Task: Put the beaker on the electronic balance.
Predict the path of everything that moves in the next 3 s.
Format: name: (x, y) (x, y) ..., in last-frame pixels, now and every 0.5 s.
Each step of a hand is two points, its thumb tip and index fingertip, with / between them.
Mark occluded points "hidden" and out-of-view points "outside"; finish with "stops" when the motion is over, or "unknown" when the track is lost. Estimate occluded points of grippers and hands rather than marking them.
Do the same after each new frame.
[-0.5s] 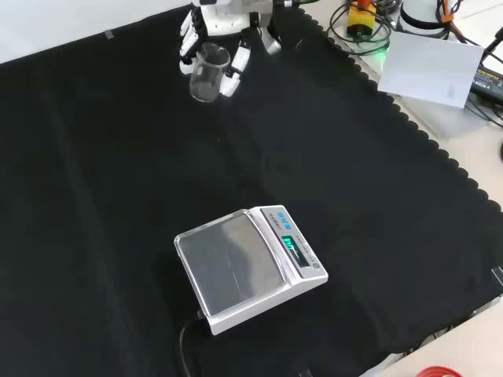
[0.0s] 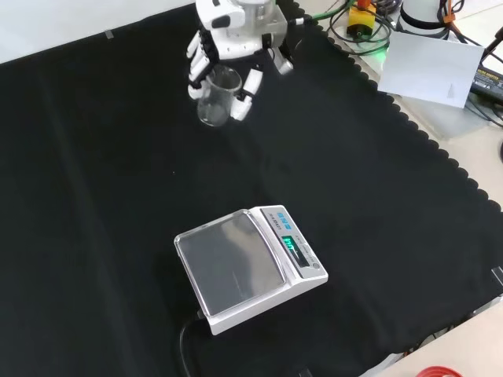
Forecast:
clear glass beaker: (219, 95) (216, 125) (214, 154) (220, 179) (233, 207) (234, 227) (232, 235)
white robot hand: (237, 115)/(196, 94) (237, 143)/(193, 126) (237, 171)/(190, 158) (244, 195)/(196, 185) (257, 220)/(209, 215) (258, 240)/(211, 236) (255, 249)/(209, 245)

